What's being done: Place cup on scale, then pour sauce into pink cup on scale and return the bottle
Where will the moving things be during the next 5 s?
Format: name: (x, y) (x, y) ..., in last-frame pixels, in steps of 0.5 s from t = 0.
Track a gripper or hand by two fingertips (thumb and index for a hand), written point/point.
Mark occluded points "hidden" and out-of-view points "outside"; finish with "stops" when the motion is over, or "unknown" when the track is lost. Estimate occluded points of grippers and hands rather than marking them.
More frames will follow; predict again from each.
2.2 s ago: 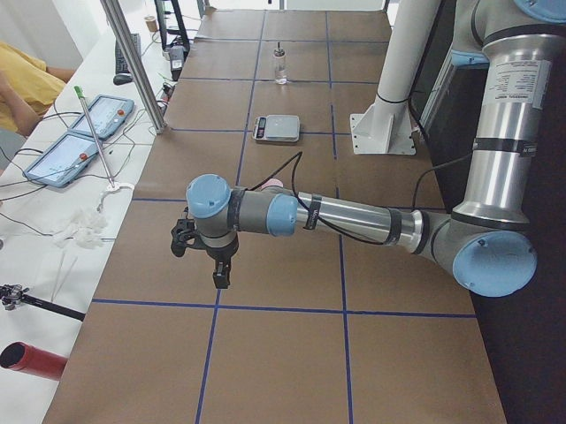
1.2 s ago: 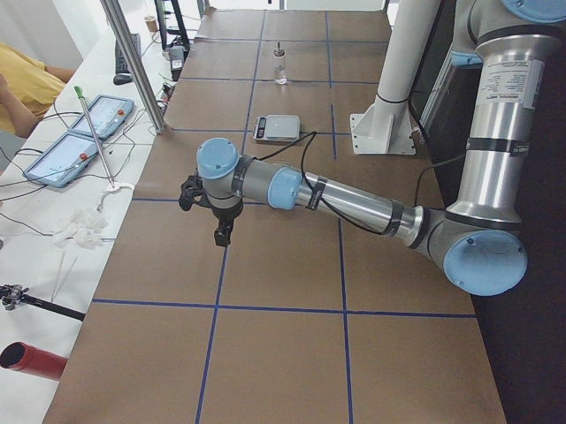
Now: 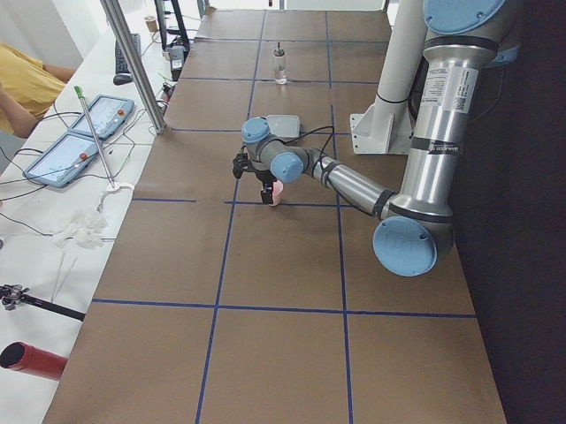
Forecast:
pink cup: (273, 192) (273, 192) (273, 189) (273, 186) (272, 182) (265, 151) (270, 127) (273, 122) (276, 117) stops
robot's left gripper: (272, 203)/(276, 183) (272, 205)/(275, 186) (272, 207)/(275, 190) (275, 202)/(276, 197) (273, 190)/(273, 190) (268, 157)/(268, 156) (273, 133)/(273, 132) (274, 123)/(274, 122) (281, 123)/(281, 123) (281, 122)/(281, 122) (282, 122)/(281, 115)

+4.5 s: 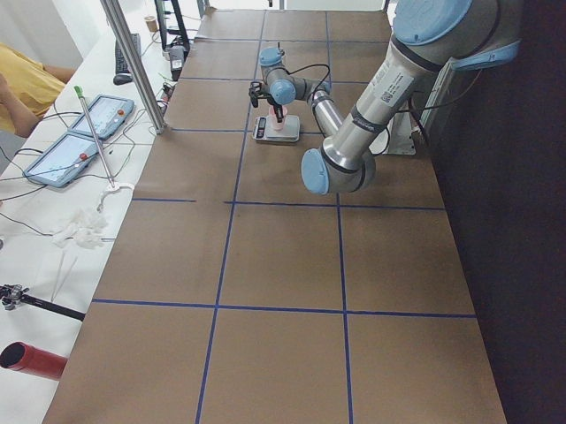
robot's left gripper: (281, 122)/(281, 122) (282, 122)/(281, 115) (282, 109)/(280, 98) (272, 111)/(270, 99) (266, 112)/(264, 99) (264, 112)/(262, 99) (264, 112)/(262, 99) (264, 114)/(262, 101) (260, 124)/(259, 111) (250, 138)/(251, 125) (249, 138)/(250, 126)
robot's right gripper: (273, 9)/(271, 3) (273, 11)/(271, 5) (274, 16)/(271, 10) (281, 27)/(278, 23) (292, 39)/(290, 34) (295, 49)/(293, 42) (297, 64)/(296, 55) (291, 68)/(292, 58) (286, 69)/(287, 58) (284, 72)/(285, 62) (283, 74)/(283, 65)

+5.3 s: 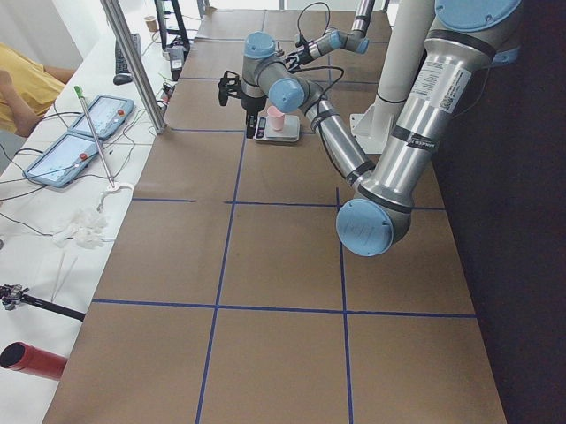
clear glass sauce bottle: (279, 66) (279, 66) (279, 66) (279, 65) hidden hidden hidden hidden (275, 77) hidden hidden
human hand on the left: (4, 72)/(1, 70) (4, 72)/(1, 70) (4, 72)/(1, 70) (4, 72)/(1, 70) (8, 74)/(5, 74) (13, 76)/(9, 78) (15, 76)/(11, 80) (13, 75)/(9, 79) (11, 73)/(6, 78) (9, 71)/(4, 76) (7, 69)/(2, 72)
robot's left gripper: (250, 138)/(251, 125) (250, 138)/(251, 126) (250, 139)/(251, 126) (250, 139)/(251, 126) (250, 139)/(251, 126) (250, 139)/(251, 126) (244, 152)/(246, 139) (233, 170)/(239, 157) (229, 178)/(239, 160) stops
robot's right gripper: (282, 75)/(283, 65) (282, 75)/(282, 65) (279, 75)/(279, 64) (277, 73)/(277, 63) (273, 71)/(273, 63) (267, 70)/(267, 63) (267, 73)/(266, 64) (267, 83)/(265, 71) (270, 86)/(266, 72) (271, 89)/(266, 76) (270, 91)/(264, 80)

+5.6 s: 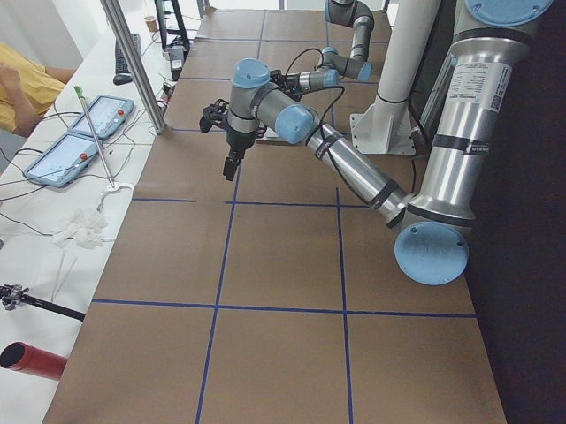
clear glass sauce bottle: hidden hidden hidden hidden (275, 86) (277, 81) (279, 75) (281, 68) stops
robot's right gripper: (268, 91)/(262, 81) (266, 88)/(261, 80) (266, 86)/(261, 78) (265, 84)/(260, 75) (270, 92)/(266, 79) (274, 89)/(272, 75) (276, 81)/(276, 70) (277, 73)/(278, 66) stops

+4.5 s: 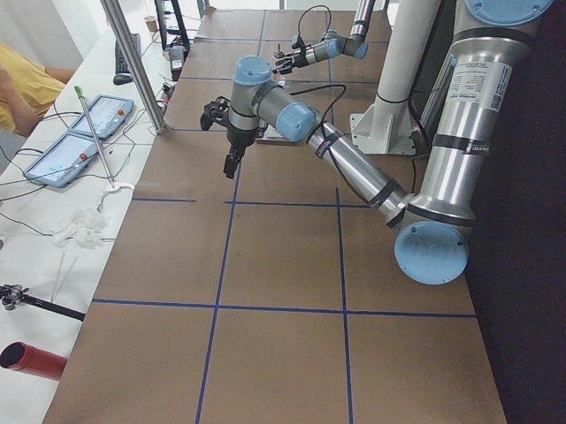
robot's left gripper: (230, 177)/(241, 157) (231, 176)/(241, 156) (231, 176)/(241, 155) (231, 175)/(241, 155) (231, 175)/(241, 154) (231, 175)/(241, 154) (231, 175)/(241, 154) (232, 176)/(242, 155) (233, 178)/(243, 157) (234, 192)/(246, 172) (232, 209)/(246, 189)
robot's right gripper: (274, 72)/(276, 65) (275, 74)/(277, 66) (276, 76)/(279, 65) (277, 74)/(280, 63) (278, 73)/(281, 63) (282, 76)/(284, 66) (293, 75)/(293, 65) (302, 68)/(302, 57) (299, 61)/(298, 50) (288, 49)/(287, 38) (274, 30)/(273, 21)

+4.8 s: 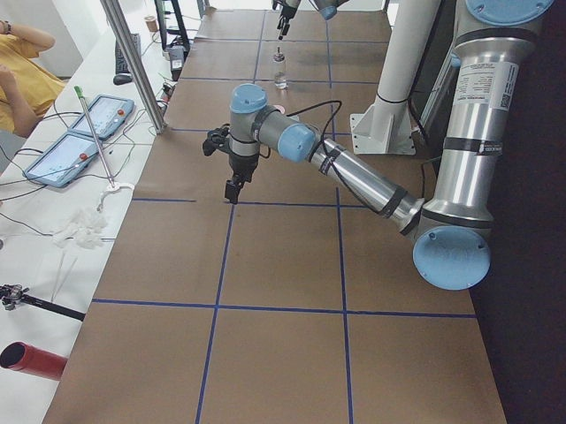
human hand on the left: (5, 70)/(1, 66) (14, 66)/(7, 63) (20, 64)/(12, 61) (21, 64)/(13, 61) (22, 65)/(14, 62) (23, 66)/(15, 62) (23, 66)/(14, 62) (22, 66)/(13, 62) (29, 66)/(26, 63) (37, 65)/(40, 64) (42, 64)/(51, 64)
human hand on the right: outside outside (39, 54)/(38, 49) (41, 58)/(42, 53) (43, 62)/(46, 57) (49, 65)/(54, 61) (63, 66)/(70, 63) (77, 68)/(86, 64) (56, 63)/(60, 60) (33, 57)/(31, 56) (15, 53)/(8, 52)
robot's left gripper: (234, 203)/(248, 183) (225, 232)/(240, 210) (220, 273)/(234, 245) (224, 288)/(237, 259) (221, 293)/(234, 264) (230, 300)/(242, 271) (235, 306)/(246, 276) (237, 305)/(246, 275) (240, 302)/(248, 271) (242, 302)/(249, 271) (253, 303)/(258, 272)
robot's right gripper: (281, 40)/(280, 31) (269, 15)/(267, 6) (277, 2)/outside outside (281, 1)/outside (278, 5)/outside (278, 5)/outside (281, 8)/(280, 0) stops

